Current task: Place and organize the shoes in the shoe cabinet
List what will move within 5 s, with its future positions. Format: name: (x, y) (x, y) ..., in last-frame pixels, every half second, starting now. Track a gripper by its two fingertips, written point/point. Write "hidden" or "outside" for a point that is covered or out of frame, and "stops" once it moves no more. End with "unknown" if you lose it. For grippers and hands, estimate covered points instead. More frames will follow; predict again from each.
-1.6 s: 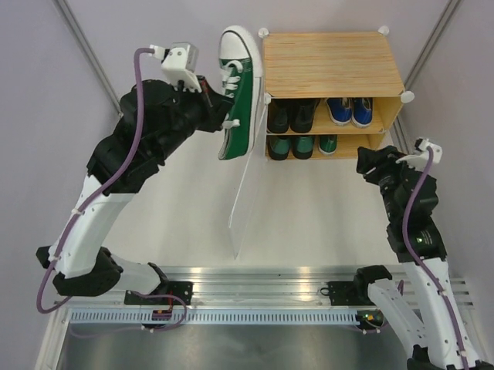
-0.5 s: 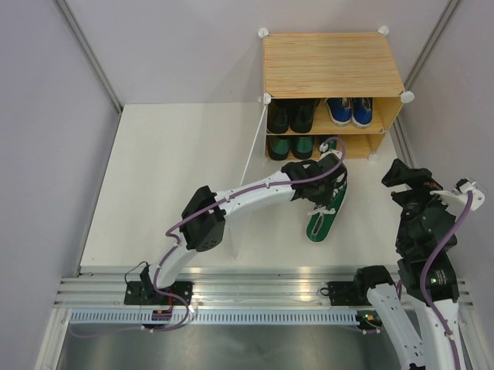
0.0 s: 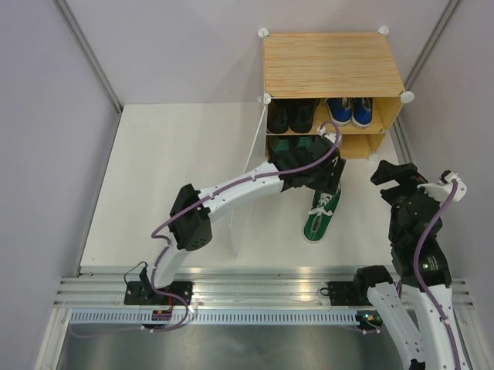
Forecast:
green canvas sneaker: (323, 209) (323, 209) (322, 209) (324, 208) (341, 199) (348, 185) (348, 176) (354, 164) (353, 162) stops
robot's left gripper: (317, 182)/(336, 189) (254, 128)/(282, 139) (176, 162)/(209, 167) (166, 163)/(200, 165) (170, 164)/(204, 167) (176, 164)/(209, 169) (179, 164)/(212, 170) (181, 165)/(213, 171) (182, 165)/(215, 172) stops
robot's right gripper: (383, 161)/(403, 179) (344, 178)/(364, 192) (307, 205)/(327, 210) (323, 205)/(325, 205) (348, 195)/(348, 195) (353, 179)/(353, 179) (351, 170)/(351, 170) (358, 158)/(358, 158) (356, 156)/(356, 156) (351, 149)/(362, 149) (350, 148)/(369, 152)

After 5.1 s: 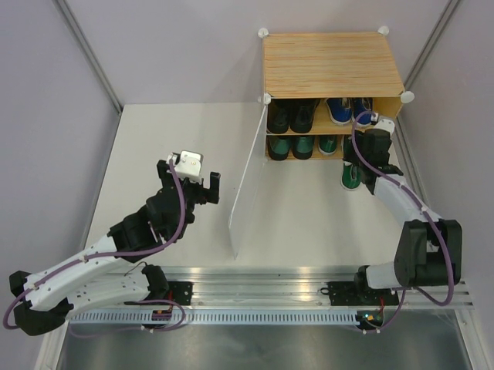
green canvas sneaker: (352, 160) (353, 158) (354, 154) (355, 148) (355, 144) (355, 143) (355, 143) (355, 139) (354, 136) stops
robot's right gripper: (351, 152)/(369, 157) (349, 187)/(353, 189) (345, 194)/(350, 197) (350, 181)/(354, 184) (353, 164)/(356, 167) (354, 163)/(359, 166) (358, 178)/(360, 180) (357, 166)/(359, 168) (355, 165)/(358, 167) (338, 158)/(344, 163) (344, 146)/(344, 147)

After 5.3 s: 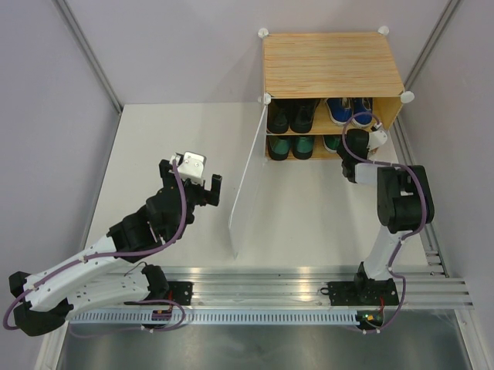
robot's right gripper: (345, 145)/(345, 146) (341, 145)/(341, 145) (339, 145)/(339, 145) (333, 145)/(334, 145) (341, 156)/(343, 157) (360, 176)/(362, 179) (355, 164)/(357, 166) (355, 159)/(355, 160) (354, 153)/(355, 153) (353, 156)/(355, 159) (354, 154)/(354, 154)

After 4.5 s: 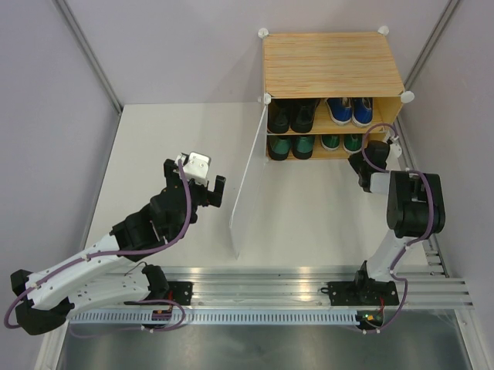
translucent white cabinet door: (249, 183) (249, 183) (249, 183) (249, 183) (249, 183) (249, 183) (249, 183) (284, 180) (320, 167) (322, 164) (322, 164)
robot's left gripper: (189, 166)/(221, 176) (189, 166)/(221, 176) (189, 166)/(221, 176) (187, 165)/(219, 174) (156, 159)/(186, 154) (155, 181)/(184, 174) (157, 181)/(185, 175) (222, 191)/(246, 194) (236, 198)/(263, 209) (172, 171)/(205, 174) (170, 173)/(203, 178)
robot's right gripper: (353, 156)/(355, 160) (354, 153)/(354, 153) (353, 150)/(353, 150) (350, 167)/(352, 170) (368, 138)/(381, 146) (355, 160)/(374, 169) (354, 167)/(375, 178) (359, 154)/(380, 166) (373, 147)/(395, 159) (377, 145)/(400, 157) (288, 150)/(305, 144)

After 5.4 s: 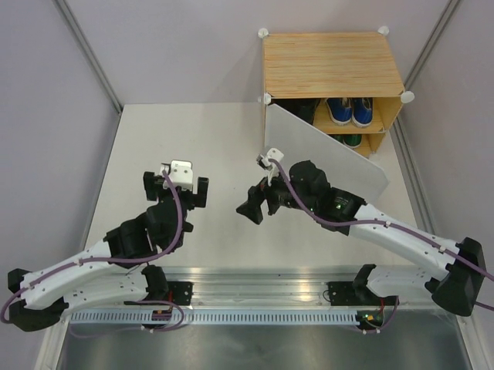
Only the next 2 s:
translucent white cabinet door: (324, 160) (324, 160) (329, 141) (330, 131) (330, 129)
robot's left gripper: (164, 174)/(198, 177) (167, 174)/(201, 178) (168, 174)/(202, 178) (178, 174)/(210, 181) (178, 164)/(208, 165)
robot's right gripper: (238, 208)/(254, 189) (285, 183)/(311, 177) (332, 151)/(355, 161) (332, 135)/(355, 144) (319, 152)/(344, 158)

